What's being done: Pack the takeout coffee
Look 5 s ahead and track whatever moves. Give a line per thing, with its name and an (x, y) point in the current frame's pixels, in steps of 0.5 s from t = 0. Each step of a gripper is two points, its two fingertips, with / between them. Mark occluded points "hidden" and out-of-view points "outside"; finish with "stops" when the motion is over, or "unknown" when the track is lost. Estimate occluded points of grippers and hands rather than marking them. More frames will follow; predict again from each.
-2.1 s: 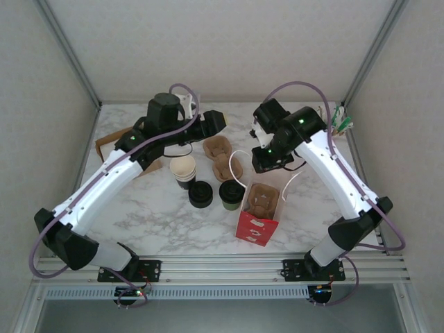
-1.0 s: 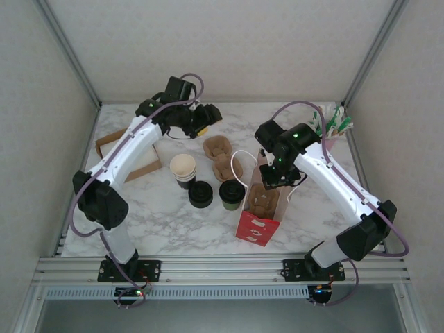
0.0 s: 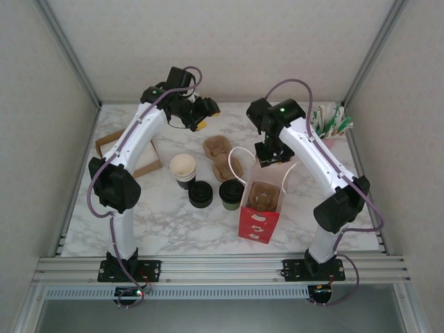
red paper bag: (266, 197) (271, 181) (273, 177) stops
brown pulp cup carrier: (263, 202) (266, 189) (268, 187) stops
robot's left gripper: (207, 124)/(218, 114) (207, 122)/(218, 113) (207, 117)/(219, 107) (213, 111)/(226, 100) (211, 109)/(224, 98) (209, 107)/(225, 96) (196, 109)/(218, 103) (190, 110)/(212, 105) (189, 112)/(211, 109) (175, 116)/(199, 113) (159, 136)/(181, 128)
robot's right gripper: (269, 165)/(278, 162) (270, 147)/(280, 145) (267, 149)/(278, 147) (266, 145)/(281, 144) (267, 146)/(283, 146) (266, 146)/(284, 147) (259, 142)/(280, 142) (256, 139)/(277, 140) (251, 145)/(274, 144) (242, 148)/(269, 142) (205, 172)/(228, 154)

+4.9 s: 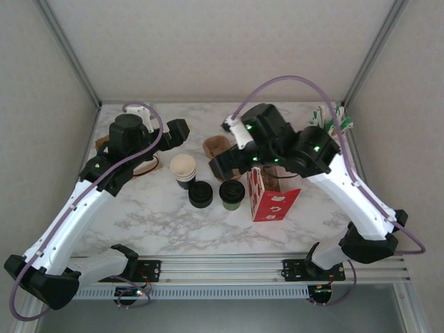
green coffee cup with black lid: (232, 194) (232, 194) hidden (232, 194) (232, 194) (232, 194) (231, 193) (230, 193) (228, 192) (221, 191) (211, 179)
robot's left gripper: (161, 130)/(184, 123) (155, 143)/(176, 133) (158, 145)/(178, 136) (159, 147)/(179, 137) (161, 147)/(181, 138) stops
robot's right gripper: (214, 164)/(239, 149) (202, 196)/(221, 179) (232, 204)/(245, 192) (242, 204)/(256, 191) (230, 200)/(246, 187) (225, 197)/(243, 184) (224, 194)/(242, 183) (223, 194)/(238, 184) (223, 193)/(237, 183) (215, 192)/(230, 182) (212, 182)/(228, 170)

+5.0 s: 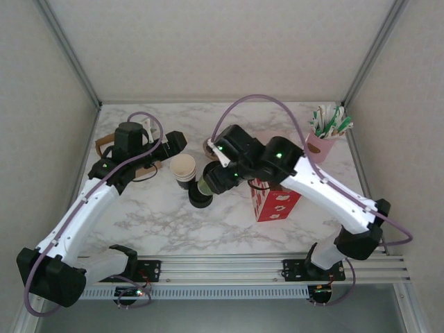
green coffee cup with black lid: (211, 179) (240, 159) (265, 144) (273, 149) (277, 155) (277, 161) (277, 168) (279, 175) (280, 179) (280, 183) (280, 183)
robot's left gripper: (164, 148)/(183, 138) (172, 141)/(192, 133) (203, 132)/(223, 128) (231, 140)/(246, 139) (237, 144)/(245, 144) (241, 147)/(241, 147) (242, 148)/(242, 148) (241, 147)/(241, 147) (240, 148)/(240, 148) stops
robot's right gripper: (212, 181)/(229, 170) (232, 161)/(250, 150) (271, 152)/(292, 146) (285, 157)/(306, 153) (269, 152)/(290, 150) (273, 152)/(293, 151) (274, 160)/(294, 159) (272, 170)/(292, 168) (275, 179)/(294, 176) (277, 186)/(295, 183) (274, 187)/(292, 185)

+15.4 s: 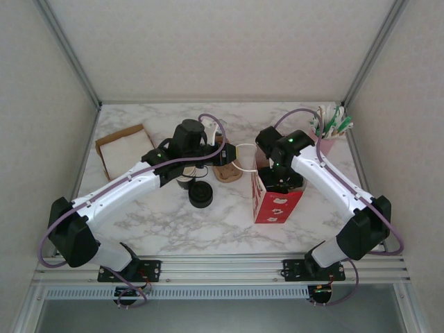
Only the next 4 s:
robot's left gripper: (236, 152)/(238, 152) (236, 152)/(238, 152) (236, 153)/(238, 152) (236, 153)/(238, 152) (235, 152)/(239, 152) (232, 146)/(246, 145) (218, 137)/(236, 137) (196, 146)/(213, 147) (182, 170)/(197, 169)
robot's right gripper: (266, 189)/(288, 187) (265, 185)/(289, 183) (266, 180)/(290, 178) (268, 172)/(292, 171) (271, 166)/(295, 166) (278, 162)/(302, 161) (290, 166)/(314, 165) (305, 183)/(328, 186) (307, 203)/(328, 208)

